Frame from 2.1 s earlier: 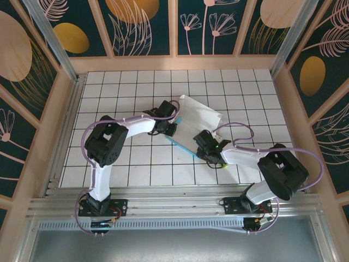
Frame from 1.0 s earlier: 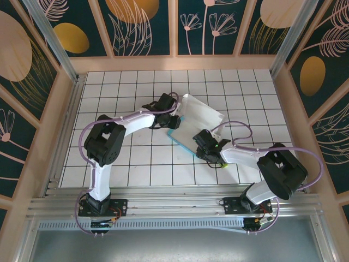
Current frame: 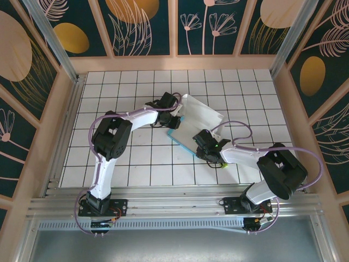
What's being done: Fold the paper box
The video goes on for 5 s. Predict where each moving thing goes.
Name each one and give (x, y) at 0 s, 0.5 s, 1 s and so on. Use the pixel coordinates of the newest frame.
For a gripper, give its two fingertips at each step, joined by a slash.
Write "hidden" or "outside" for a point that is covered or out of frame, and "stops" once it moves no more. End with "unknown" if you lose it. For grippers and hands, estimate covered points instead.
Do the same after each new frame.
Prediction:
blue and white paper box: (195, 125) (195, 125) (193, 123) (182, 112) (174, 105) stops
robot's left gripper: (175, 124)/(177, 125) (175, 126)/(176, 126) (173, 124)/(178, 126) (156, 120)/(163, 120) (140, 121)/(150, 118) (148, 115)/(159, 118) (148, 115)/(159, 121) (150, 121)/(160, 128) (149, 122)/(159, 128) (148, 121)/(158, 127) (143, 116)/(155, 120)
robot's right gripper: (201, 152)/(206, 154) (201, 152)/(206, 154) (202, 152)/(206, 153) (194, 130)/(198, 130) (184, 122)/(191, 121) (203, 129)/(220, 123) (208, 150)/(228, 152) (210, 157)/(230, 160) (210, 162)/(225, 166) (219, 165)/(224, 166) (207, 142)/(212, 142)

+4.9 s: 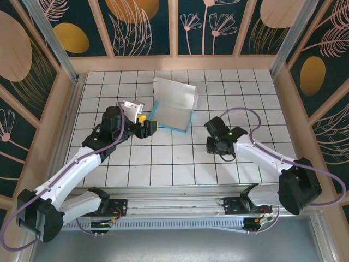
blue and white paper box: (174, 105) (174, 105) (174, 105) (174, 105) (174, 105) (174, 105) (173, 105) (171, 109) (170, 113) (171, 117) (171, 117)
small green brick: hidden hidden (171, 104) hidden hidden hidden (166, 116) (166, 121) (166, 125) (167, 129) (167, 129)
robot's left gripper: (146, 117)/(156, 122) (132, 113)/(147, 113) (126, 112)/(145, 112) (121, 114)/(141, 113) (127, 112)/(145, 111) (139, 112)/(153, 113) (149, 113)/(154, 114) (151, 115)/(152, 115) (152, 129)/(156, 128) (147, 127)/(155, 127) (140, 105)/(151, 106)
robot's right gripper: (211, 148)/(216, 149) (183, 120)/(188, 118) (176, 106)/(179, 104) (170, 119)/(175, 112) (177, 119)/(190, 116) (185, 121)/(194, 124) (188, 121)/(190, 121) (188, 120)/(189, 120) (189, 125)/(191, 125) (186, 125)/(193, 125) (187, 106)/(199, 103)

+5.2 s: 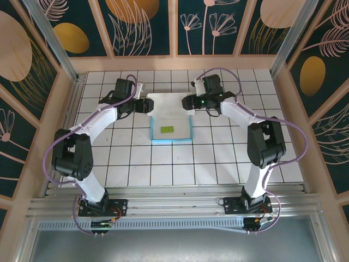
blue and white paper box: (171, 117) (171, 117) (171, 117) (172, 117) (171, 118) (171, 120) (171, 122) (171, 123) (171, 125) (170, 127) (170, 128)
robot's left gripper: (140, 104)/(152, 105) (144, 104)/(154, 105) (145, 102)/(153, 103) (147, 103)/(153, 104) (146, 108)/(153, 107) (149, 108)/(155, 107) (149, 110)/(155, 109) (151, 114)/(156, 112) (151, 121)/(156, 120) (153, 128)/(158, 127) (153, 129)/(158, 128)
robot's right gripper: (184, 103)/(195, 101) (186, 105)/(194, 103) (187, 104)/(194, 103) (187, 103)/(193, 103) (188, 105)/(192, 105) (187, 106)/(191, 106) (187, 109)/(191, 109) (187, 112)/(191, 112) (187, 117)/(191, 117) (186, 124)/(190, 124) (185, 122)/(191, 122)

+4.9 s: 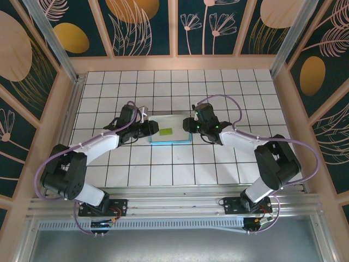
robot's left gripper: (154, 129)/(158, 127) (153, 131)/(157, 130) (143, 110)/(149, 108) (137, 111)/(142, 107) (143, 118)/(149, 111) (145, 117)/(149, 113) (147, 119)/(150, 115) (147, 119)/(149, 117) (147, 123)/(149, 121) (147, 126)/(148, 125) (144, 124)/(147, 121)
robot's right gripper: (185, 124)/(191, 124) (186, 120)/(195, 120) (198, 101)/(206, 105) (193, 105)/(199, 110) (188, 108)/(194, 114) (185, 111)/(191, 117) (184, 113)/(189, 118) (185, 116)/(188, 120) (184, 119)/(187, 123) (184, 123)/(188, 126) (184, 117)/(190, 120)

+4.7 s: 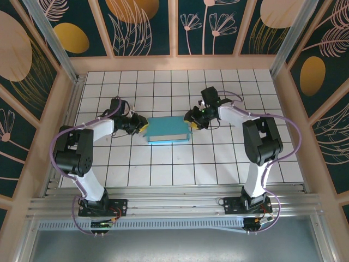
robot's left gripper: (146, 126)/(148, 124) (146, 125)/(149, 122) (148, 126)/(150, 125) (149, 129)/(150, 128) (145, 129)/(149, 125) (149, 136)/(153, 133) (151, 135)/(153, 134) (149, 134)/(153, 131) (146, 129)/(151, 126) (150, 134)/(152, 133) (147, 134)/(152, 131)
robot's right gripper: (185, 121)/(190, 126) (183, 119)/(189, 122) (185, 122)/(188, 124) (186, 125)/(189, 127) (185, 122)/(191, 125) (185, 127)/(190, 129) (185, 129)/(189, 131) (185, 128)/(189, 130) (187, 122)/(194, 125) (186, 131)/(191, 133) (187, 127)/(194, 129)

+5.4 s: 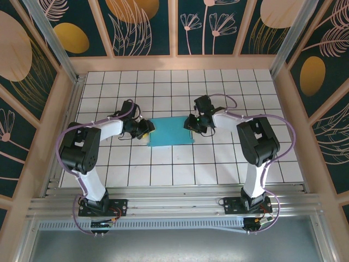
blue and white paper box: (171, 131) (171, 130) (173, 129) (174, 128) (176, 128) (178, 126) (178, 122) (176, 119) (176, 115) (176, 114) (176, 111)
robot's left gripper: (148, 134)/(153, 130) (141, 124)/(146, 119) (152, 129)/(158, 123) (152, 130)/(158, 124) (154, 131)/(159, 125) (162, 129)/(164, 125) (163, 122)/(165, 119) (160, 118)/(162, 115) (160, 117)/(162, 114) (161, 117)/(163, 114) (160, 115)/(162, 110)
robot's right gripper: (186, 128)/(190, 129) (190, 128)/(191, 129) (192, 128)/(193, 129) (193, 128)/(194, 129) (195, 127)/(196, 129) (197, 127)/(198, 128) (201, 125)/(205, 128) (185, 112)/(196, 107) (177, 137)/(182, 120) (179, 123)/(183, 112) (179, 118)/(181, 112)

